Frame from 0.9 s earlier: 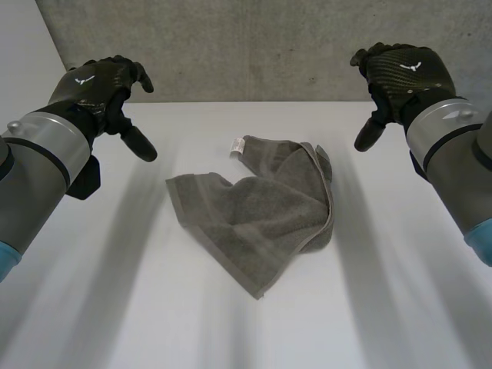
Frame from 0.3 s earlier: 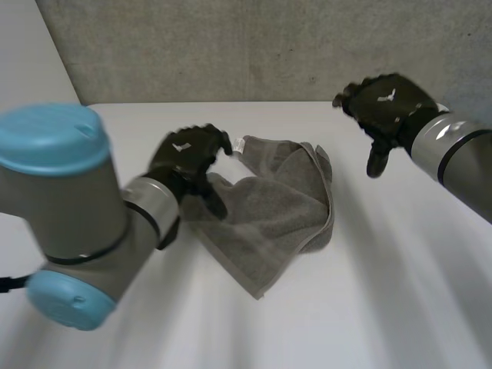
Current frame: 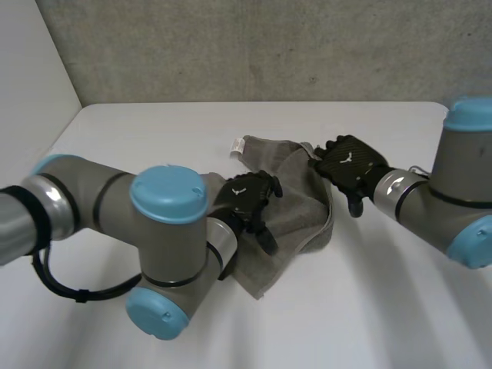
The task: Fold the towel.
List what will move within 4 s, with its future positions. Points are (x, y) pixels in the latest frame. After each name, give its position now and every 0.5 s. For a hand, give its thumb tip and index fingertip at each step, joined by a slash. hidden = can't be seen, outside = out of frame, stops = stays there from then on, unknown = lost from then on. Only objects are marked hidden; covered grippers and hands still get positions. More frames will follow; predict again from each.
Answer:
grey towel: (263, 208) (263, 207) (270, 196) (242, 195) (195, 210) (203, 224) (205, 225) (207, 220) (250, 171)
left robot hand: (273, 251)/(279, 194) (285, 250)/(288, 215) (268, 210)/(272, 186) (213, 165)/(221, 143) (151, 162)/(165, 135) (145, 231)/(156, 182) (161, 231)/(176, 179) (151, 201)/(155, 176) (127, 121)/(135, 95)
right robot hand: (356, 214)/(311, 164) (335, 196)/(304, 164) (341, 184)/(321, 163) (324, 180)/(310, 166) (290, 189)/(276, 172) (309, 212)/(291, 172) (319, 217)/(308, 190) (342, 196)/(331, 179) (381, 109)/(365, 91)

